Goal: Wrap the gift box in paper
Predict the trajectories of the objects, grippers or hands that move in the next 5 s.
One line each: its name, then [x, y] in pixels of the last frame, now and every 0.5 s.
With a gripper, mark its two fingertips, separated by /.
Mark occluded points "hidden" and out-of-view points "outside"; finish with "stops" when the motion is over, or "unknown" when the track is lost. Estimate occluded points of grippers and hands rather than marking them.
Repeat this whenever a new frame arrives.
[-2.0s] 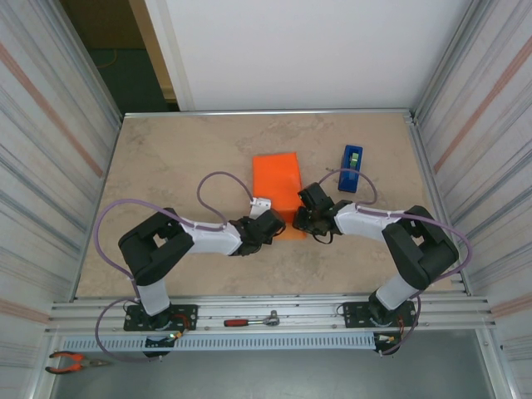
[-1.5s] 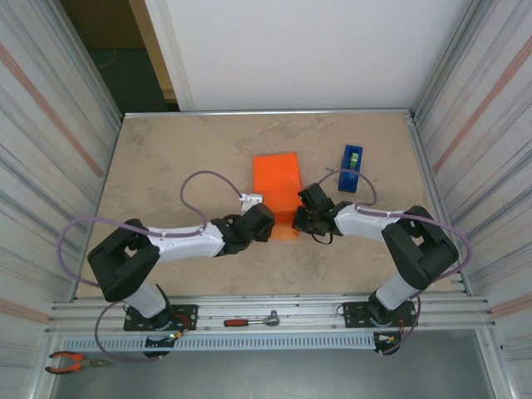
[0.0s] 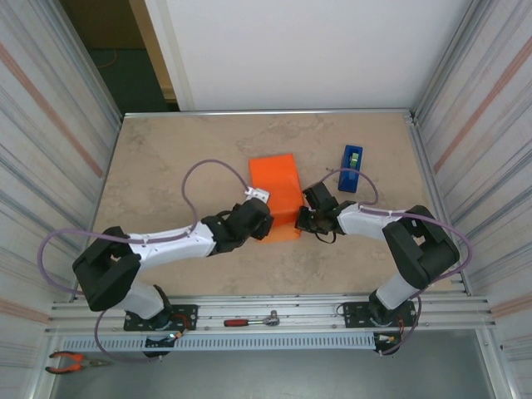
robot's left gripper: [249, 210]/[267, 217] [270, 198]/[281, 214] [270, 201]/[279, 216] [272, 201]/[280, 215] stops
robot's right gripper: [300, 222]/[300, 222] [301, 222]/[302, 222] [309, 222]/[321, 226] [320, 225]/[325, 227] [309, 225]/[311, 226] [309, 217]/[321, 222] [308, 228]/[314, 230] [306, 223]/[306, 223] [294, 218]/[294, 219] [300, 213]/[309, 219] [315, 221]/[315, 221]

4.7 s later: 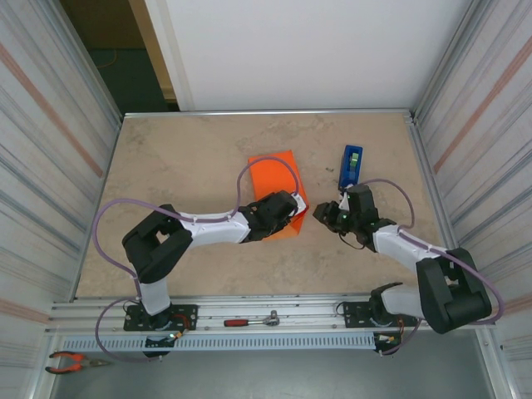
robot's left gripper: [275, 201]/[282, 214] [275, 201]/[282, 214] [275, 201]/[283, 214] [282, 203]/[290, 218] [258, 197]/[275, 209] [234, 219]/[255, 223] [227, 227]/[249, 228] [228, 229]/[249, 230] [227, 233]/[248, 234] [227, 228]/[248, 228] [228, 226]/[243, 224]
robot's right gripper: [313, 212]/[317, 215] [312, 220]/[312, 220] [296, 219]/[296, 219] [293, 219]/[293, 219] [297, 229]/[297, 229] [312, 228]/[312, 228] [297, 221]/[297, 221] [292, 217]/[292, 217] [289, 221]/[289, 221] [290, 231]/[290, 231] [296, 227]/[296, 227]

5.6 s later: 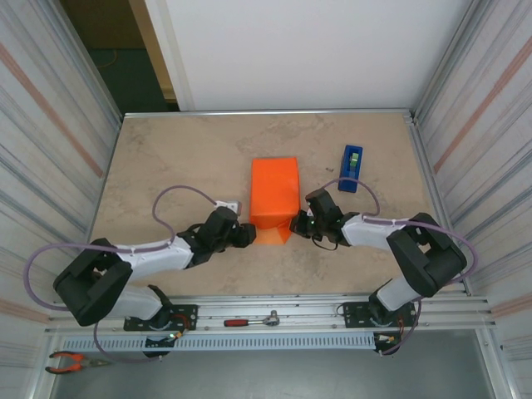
robot's left gripper: [241, 229]/[253, 229] [246, 232]/[256, 233] [246, 236]/[254, 237] [248, 235]/[255, 235] [253, 234]/[253, 234] [266, 228]/[266, 228] [268, 229]/[279, 229] [256, 217]/[264, 217] [257, 235]/[257, 235] [269, 231]/[269, 231] [273, 233]/[273, 233]

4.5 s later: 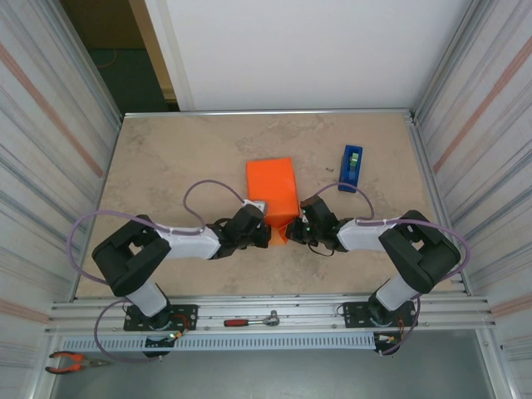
robot's left gripper: [269, 231]/[269, 231] [273, 233]/[273, 233] [268, 216]/[268, 217] [258, 215]/[260, 215] [243, 201]/[244, 201] [262, 205]/[262, 205] [259, 202]/[261, 202] [245, 197]/[255, 196] [249, 203]/[260, 201] [252, 207]/[263, 206] [233, 201]/[252, 202]
robot's right gripper: [287, 232]/[287, 232] [287, 232]/[287, 232] [289, 233]/[289, 233] [283, 226]/[283, 226] [300, 217]/[300, 217] [306, 212]/[306, 212] [293, 209]/[293, 209] [306, 198]/[306, 198] [301, 192]/[301, 192] [289, 187]/[289, 187] [311, 186]/[326, 193]

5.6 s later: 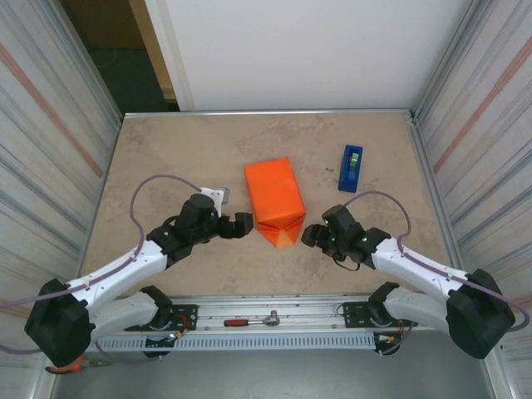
robot's left gripper: [227, 215]/[251, 218] [233, 225]/[258, 230] [241, 226]/[266, 232] [241, 227]/[265, 232] [241, 227]/[266, 232] [241, 227]/[266, 232] [241, 227]/[266, 232] [242, 229]/[267, 234] [242, 229]/[267, 234] [238, 235]/[262, 240] [254, 248]/[260, 251]
robot's right gripper: [306, 237]/[325, 245] [315, 240]/[333, 251] [308, 247]/[321, 253] [291, 245]/[302, 248] [290, 239]/[298, 242] [287, 236]/[295, 238] [288, 237]/[296, 240] [289, 239]/[296, 241] [291, 240]/[295, 241] [293, 240]/[293, 240] [292, 236]/[292, 236]

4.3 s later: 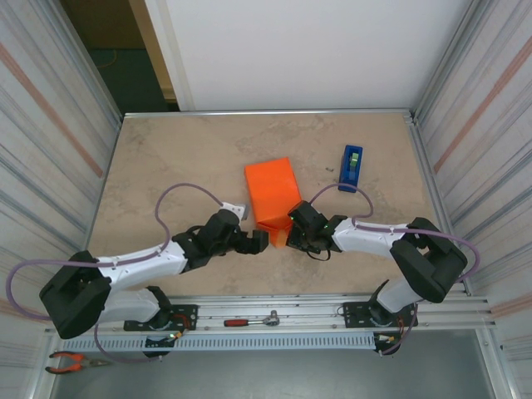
gift box in orange paper: [275, 198] [274, 198] [274, 198] [274, 198] [274, 197] [274, 196] [274, 196] [273, 192] [271, 188] stops
robot's left gripper: [241, 231]/[266, 236] [242, 242]/[258, 247] [263, 259]/[267, 261] [275, 251]/[279, 254] [276, 237]/[280, 239] [274, 232]/[278, 234] [273, 230]/[277, 233] [272, 228]/[279, 232] [252, 207]/[272, 219] [256, 200]/[272, 223] [259, 199]/[272, 224]
robot's right gripper: [293, 240]/[293, 240] [293, 237]/[293, 237] [293, 235]/[293, 235] [292, 232]/[292, 232] [288, 226]/[297, 230] [307, 245]/[307, 245] [294, 241]/[294, 241] [288, 223]/[288, 223] [287, 217]/[287, 217] stops

